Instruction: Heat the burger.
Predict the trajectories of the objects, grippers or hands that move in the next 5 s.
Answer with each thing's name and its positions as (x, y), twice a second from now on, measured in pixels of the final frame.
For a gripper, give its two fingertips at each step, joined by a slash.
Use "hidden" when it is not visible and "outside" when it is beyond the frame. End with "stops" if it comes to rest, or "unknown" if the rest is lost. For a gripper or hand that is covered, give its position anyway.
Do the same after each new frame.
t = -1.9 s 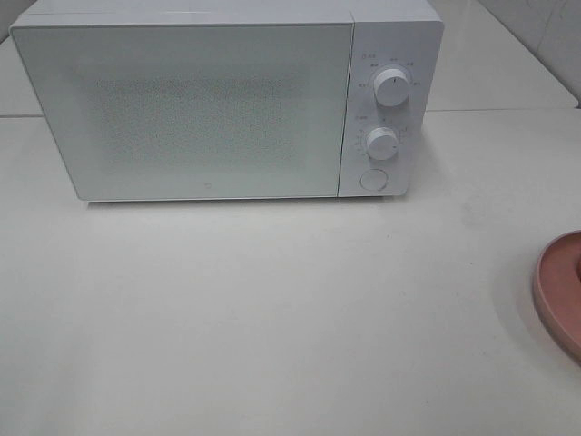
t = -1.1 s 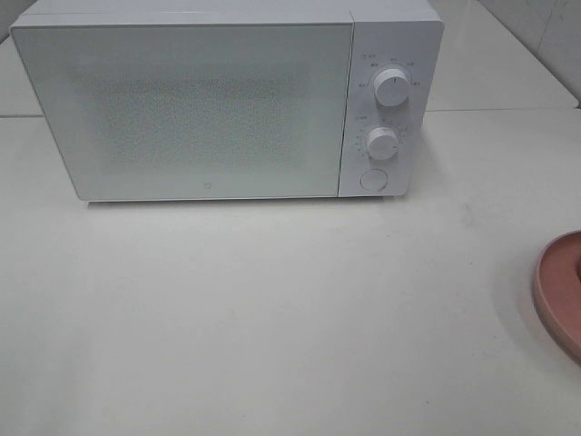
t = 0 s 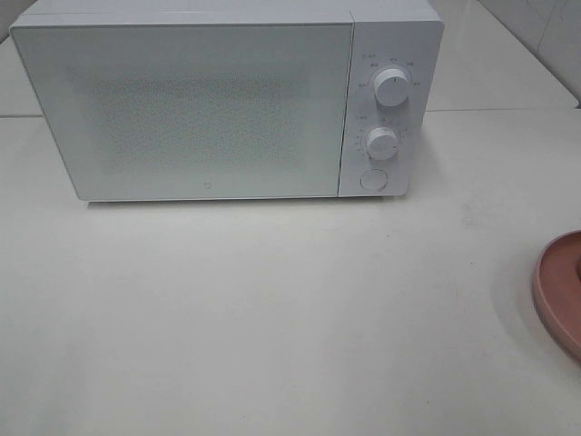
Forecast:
black robot gripper: outside outside outside (497, 102)/(504, 94) (437, 143)/(443, 137) (388, 181)/(393, 177) (391, 192)/(397, 191) (412, 205)/(414, 214) (419, 200)/(420, 209) (422, 193)/(423, 202) (410, 188)/(411, 197)

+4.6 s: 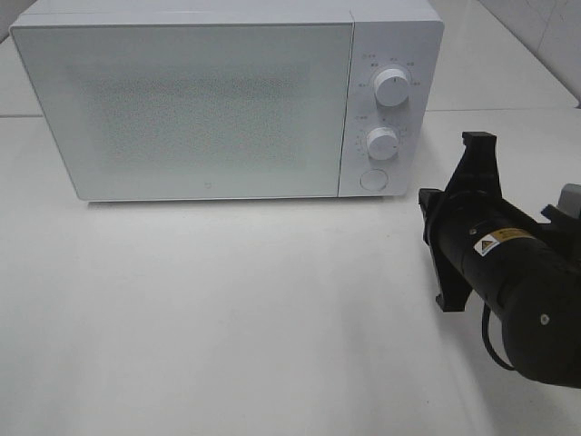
white microwave door: (189, 112) (189, 112) (189, 112) (189, 112) (189, 112) (188, 117) (186, 130) (184, 143) (131, 185) (84, 218) (75, 223)
black robot gripper: (423, 192)/(424, 201) (407, 187)/(408, 196) (390, 183)/(391, 191) (374, 175)/(375, 183) (370, 176)/(371, 183) (370, 176)/(371, 183) (370, 176)/(371, 183) (370, 175)/(371, 183) (369, 175)/(370, 183) (369, 172)/(370, 180) (366, 182)/(368, 188)

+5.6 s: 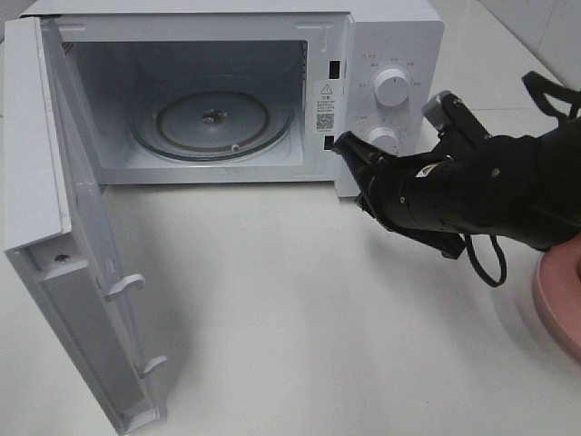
black robot gripper: (360, 197)/(364, 203) (412, 259)/(421, 259) (501, 291)/(519, 286) (517, 304)/(555, 290) (514, 330)/(558, 307) (520, 339)/(561, 313) (533, 340)/(564, 316) (549, 332)/(565, 318) (557, 332)/(568, 319) (562, 327)/(572, 317) (566, 334)/(575, 321)

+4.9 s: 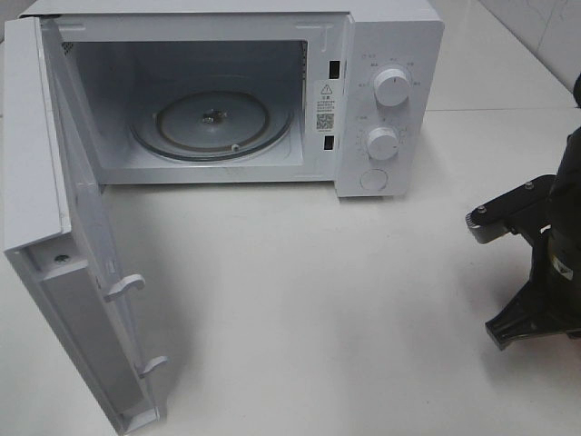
pink plate: (568, 289) (561, 278) (532, 287) (499, 298) (439, 294) (397, 267) (354, 243) (317, 223) (306, 223) (287, 218) (264, 195)
burger: hidden hidden hidden (486, 248) (401, 249) (356, 226) (312, 205) (275, 189) (267, 191) (253, 188) (233, 165)
black robot gripper: (568, 333)/(576, 322) (561, 334)/(571, 316) (552, 313)/(560, 285) (532, 306)/(539, 274) (469, 308)/(471, 277) (433, 280)/(432, 249) (397, 245)/(393, 216) (368, 215)/(361, 187) (363, 204)/(358, 178) (347, 194)/(342, 168) (318, 171)/(312, 146)

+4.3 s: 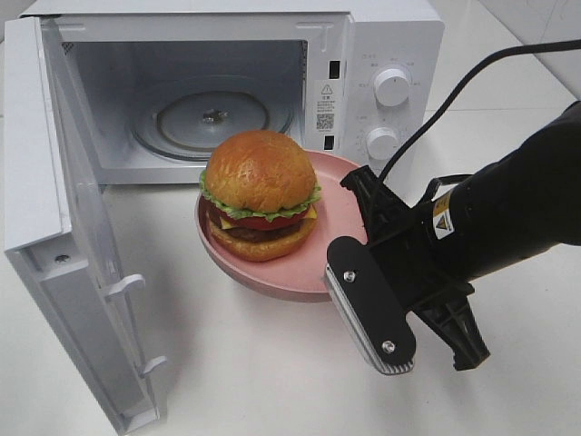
pink plate: (295, 225) (272, 203) (249, 180) (226, 158) (220, 140) (226, 125) (228, 122) (218, 122) (210, 118) stops
burger: (260, 195) (240, 173) (219, 150) (199, 128) (194, 111) (199, 92) (200, 91) (190, 93) stops
black robot gripper: (357, 202)/(352, 175) (327, 178)/(322, 153) (298, 155)/(292, 131) (269, 132)/(263, 109) (256, 118)/(250, 96) (256, 112)/(253, 92) (255, 112)/(252, 94) (248, 125)/(246, 106) (235, 138)/(234, 118) (226, 151)/(233, 108) (225, 160)/(234, 90)

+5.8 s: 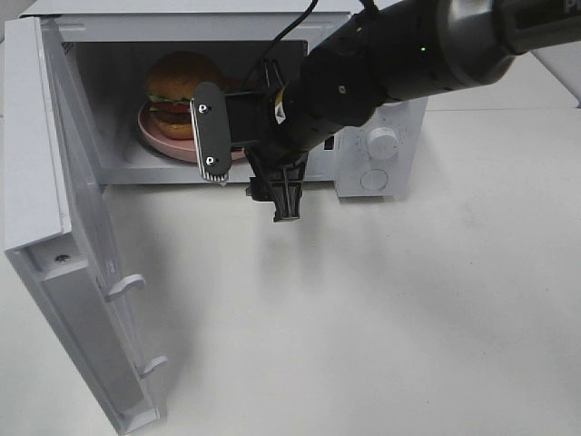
black robot gripper: (255, 192)/(269, 64) (289, 207)/(316, 65) (357, 252)/(377, 172) (459, 315)/(480, 272) outside outside outside outside outside outside outside

